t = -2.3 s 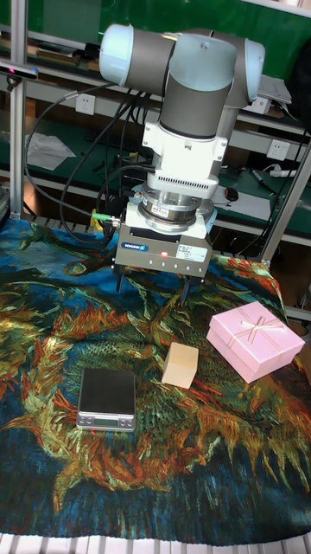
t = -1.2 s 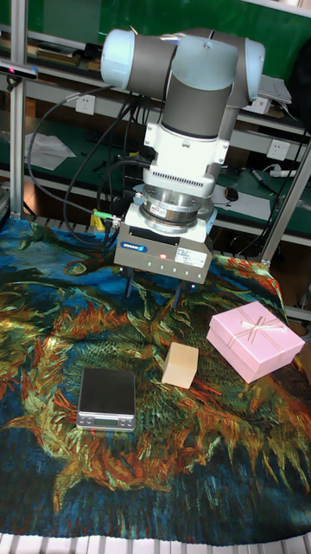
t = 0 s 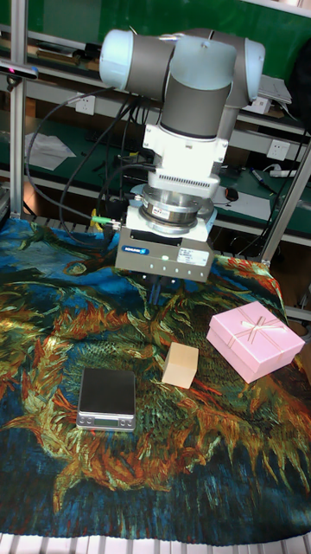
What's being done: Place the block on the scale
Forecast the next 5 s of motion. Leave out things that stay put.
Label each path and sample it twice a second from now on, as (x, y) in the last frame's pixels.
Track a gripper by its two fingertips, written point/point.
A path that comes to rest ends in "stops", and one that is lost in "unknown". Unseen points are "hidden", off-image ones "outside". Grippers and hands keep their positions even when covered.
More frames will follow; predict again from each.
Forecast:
gripper: (151, 303)/(155, 304) (157, 306)/(162, 307) (163, 313)/(182, 316) (169, 319)/(206, 327) (173, 322)/(217, 331) (176, 323)/(225, 333) stops

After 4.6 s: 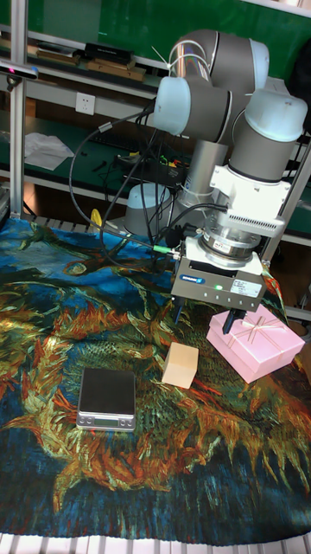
gripper: (176, 323)/(225, 334) (174, 322)/(224, 333) (179, 316)/(228, 323) (184, 317)/(233, 321) (184, 321)/(235, 324) (180, 329)/(235, 332) (174, 341)/(226, 349) (168, 355)/(215, 368) (163, 358)/(212, 371) (158, 358)/(210, 370) (154, 359)/(209, 371)

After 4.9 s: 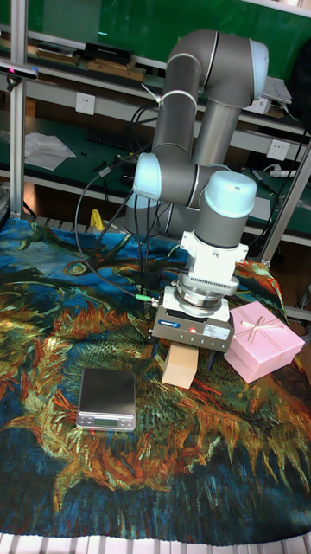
wooden block: (180, 365) (180, 365) (180, 365) (180, 365) (181, 365) (180, 365) (176, 363) (172, 361) (170, 361) (172, 365) (173, 369)
gripper: (154, 358)/(209, 370) (153, 362)/(207, 375) (155, 366)/(205, 378) (160, 369)/(201, 379) (164, 370)/(197, 378) (163, 369)/(195, 378) (159, 365)/(192, 374) (156, 361)/(189, 370) (154, 359)/(187, 368) (156, 364)/(189, 373) (157, 369)/(190, 377)

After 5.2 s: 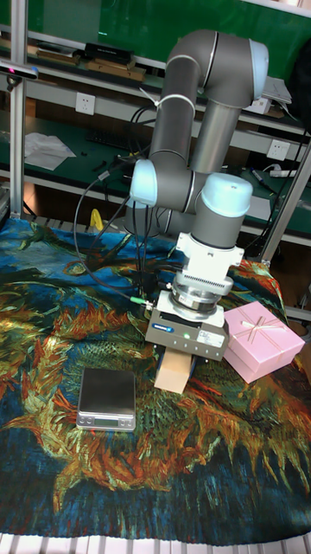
wooden block: (173, 370) (174, 370) (174, 370) (174, 370) (175, 371) (175, 371) (176, 371) (176, 368) (176, 365) (174, 360) (168, 355)
gripper: (157, 370)/(190, 378) (158, 368)/(191, 375) (158, 366)/(192, 373) (158, 365)/(193, 371) (159, 367)/(193, 373) (160, 368)/(193, 374) (160, 369)/(193, 375) (160, 365)/(193, 373) (160, 362)/(193, 370) (158, 357)/(192, 366) (151, 352)/(186, 360)

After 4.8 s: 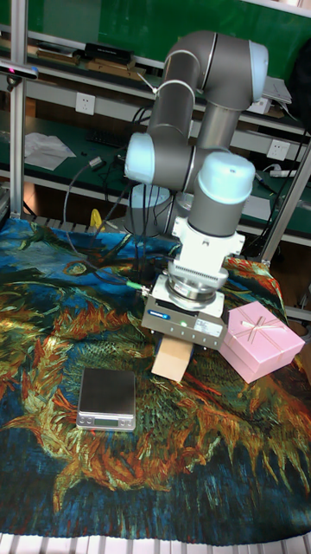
wooden block: (173, 357) (160, 352) (148, 349) (136, 352) (131, 353) (130, 354) (129, 355) (131, 358) (127, 362) (121, 365) (116, 367)
gripper: (155, 353)/(190, 362) (143, 349)/(178, 357) (131, 346)/(166, 354) (119, 348)/(155, 356) (114, 349)/(150, 358) (113, 349)/(149, 360) (112, 349)/(147, 361) (115, 351)/(148, 366) (111, 355)/(144, 370) (105, 358)/(138, 373) (100, 360)/(134, 375)

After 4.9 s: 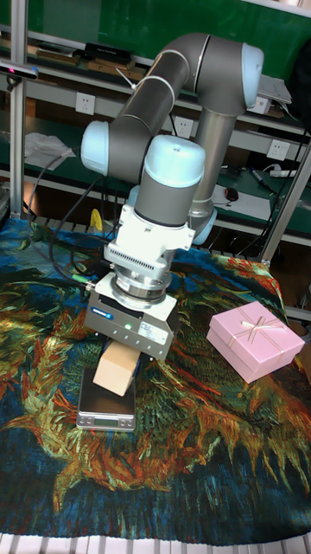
wooden block: (117, 367) (113, 368) (109, 369) (110, 370) (115, 371) (114, 375) (113, 378) (113, 382) (113, 385) (113, 389) (113, 388)
gripper: (101, 360)/(135, 375) (96, 362)/(132, 375) (91, 365)/(128, 375) (91, 367)/(129, 375) (97, 369)/(135, 375) (96, 372)/(134, 378) (95, 375)/(133, 381) (95, 379)/(133, 384) (95, 382)/(133, 388) (95, 386)/(133, 391) (96, 385)/(133, 390)

